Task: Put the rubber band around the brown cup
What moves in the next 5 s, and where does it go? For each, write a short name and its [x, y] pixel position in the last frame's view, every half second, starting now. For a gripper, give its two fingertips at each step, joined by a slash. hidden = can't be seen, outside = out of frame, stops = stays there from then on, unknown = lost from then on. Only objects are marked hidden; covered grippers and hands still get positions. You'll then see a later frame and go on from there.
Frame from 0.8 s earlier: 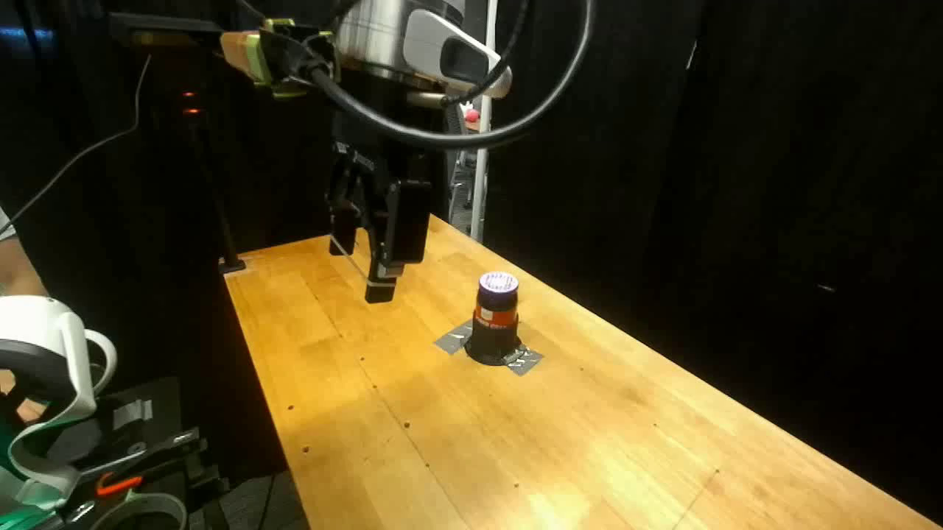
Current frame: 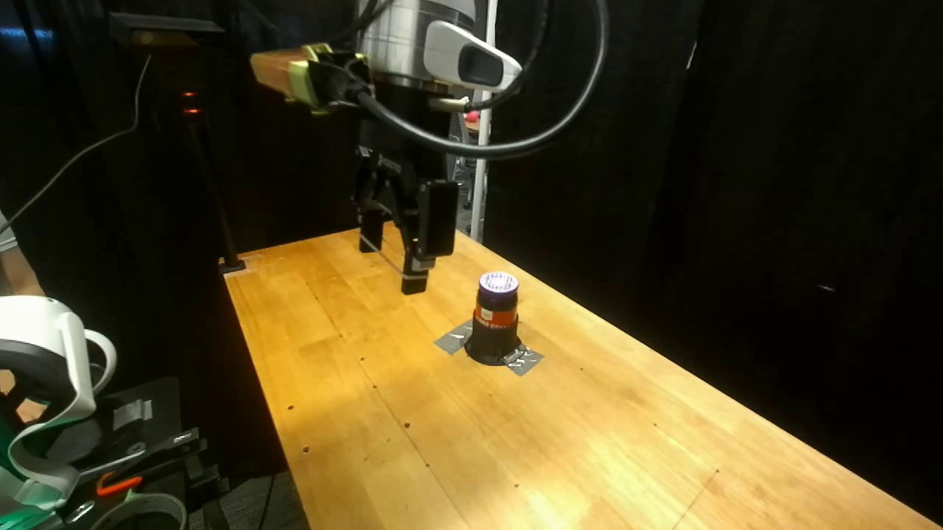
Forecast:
rubber band: [392, 256] [445, 259] [486, 261] [503, 265] [513, 277] [508, 293] [497, 295] [482, 301] [478, 312] [484, 314] [491, 305]
gripper: [412, 293]/[372, 254] [488, 278]/[443, 253] [506, 280]/[465, 258] [527, 284]/[487, 263] [532, 293]/[493, 271] [527, 310]/[490, 285] [526, 307]/[489, 281] [496, 323]/[460, 292] [492, 337]/[457, 304] [489, 335]/[470, 318] [487, 314]/[484, 312]

